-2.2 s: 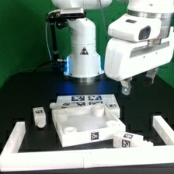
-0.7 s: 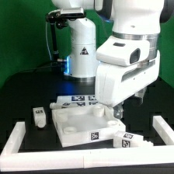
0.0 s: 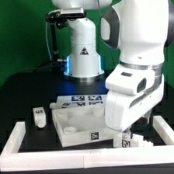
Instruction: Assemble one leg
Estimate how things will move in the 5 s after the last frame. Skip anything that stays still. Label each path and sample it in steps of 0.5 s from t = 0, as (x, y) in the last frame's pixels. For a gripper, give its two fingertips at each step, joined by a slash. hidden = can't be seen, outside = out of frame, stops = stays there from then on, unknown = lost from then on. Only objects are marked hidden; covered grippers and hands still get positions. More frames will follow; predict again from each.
white tagged table leg: (131, 141) (131, 141) (131, 141) (134, 135) (140, 107) (144, 96) (146, 91) (144, 96) (142, 105) (142, 107) (142, 108)
gripper: (129, 138)/(142, 126) (126, 144)/(140, 132) (129, 142)/(137, 135) (130, 139)/(136, 134) (141, 99)/(147, 95) (142, 98)/(148, 94) (145, 89)/(150, 87) (141, 95)/(146, 92) (141, 105)/(146, 102) (140, 109)/(145, 105) (132, 107)/(143, 99)

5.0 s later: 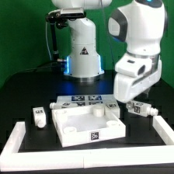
gripper: (132, 107)/(143, 99) (119, 99)/(134, 90) (111, 96)/(127, 88) (101, 96)/(116, 88) (88, 102)/(105, 94) (78, 109)/(95, 100) (64, 118)/(83, 110) (60, 118)/(80, 110) (48, 120)/(70, 114) (46, 129)/(67, 123) (51, 127)/(62, 124)

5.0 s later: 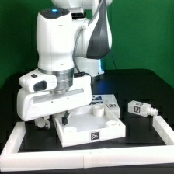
white square tabletop: (88, 125) (91, 129) (96, 132) (102, 134) (118, 135) (128, 135) (133, 134) stops
gripper: (51, 127)/(62, 124) (57, 134)/(59, 133) (60, 134)/(63, 134) (63, 136)/(65, 136) (82, 136)/(84, 136) (96, 135)/(99, 135) (91, 135)/(104, 135) (91, 133)/(117, 134) (105, 115)/(132, 116) (107, 110)/(132, 110) (111, 104)/(134, 101)

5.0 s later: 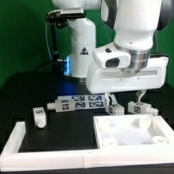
white tagged table leg: (114, 108) (114, 108) (114, 108) (114, 108) (114, 108) (117, 101) (121, 95) (130, 96) (141, 103) (151, 111) (159, 118)
gripper: (111, 104)/(134, 101) (108, 102)/(129, 99) (107, 102)/(128, 100) (106, 109)/(126, 107) (108, 110)/(123, 109) (111, 102)/(121, 101) (114, 97)/(124, 96) (126, 91)/(137, 90) (131, 97)/(142, 96) (148, 104)/(161, 103) (153, 108)/(165, 106)

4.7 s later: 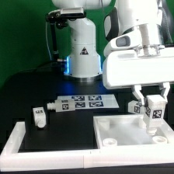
white tagged table leg: (154, 113) (161, 120) (163, 123) (161, 125) (162, 126) stops
gripper: (147, 105)/(160, 104) (156, 111)/(168, 109) (157, 114)/(169, 113) (155, 116)/(166, 115) (155, 117)/(167, 116) (149, 118)/(172, 115) (146, 116)/outside (148, 121)/outside (154, 121)/(171, 119) (156, 120)/(170, 119) (154, 119)/(166, 121)

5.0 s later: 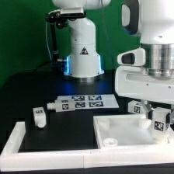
gripper: (154, 119)/(166, 121) (153, 118)/(162, 122) (155, 116)/(162, 122) (147, 117)/outside (145, 120)/outside (155, 119)/(168, 121) (159, 118)/(166, 123) (157, 118)/(166, 124) (144, 119)/(172, 125) (149, 121)/outside (156, 120)/(169, 121)

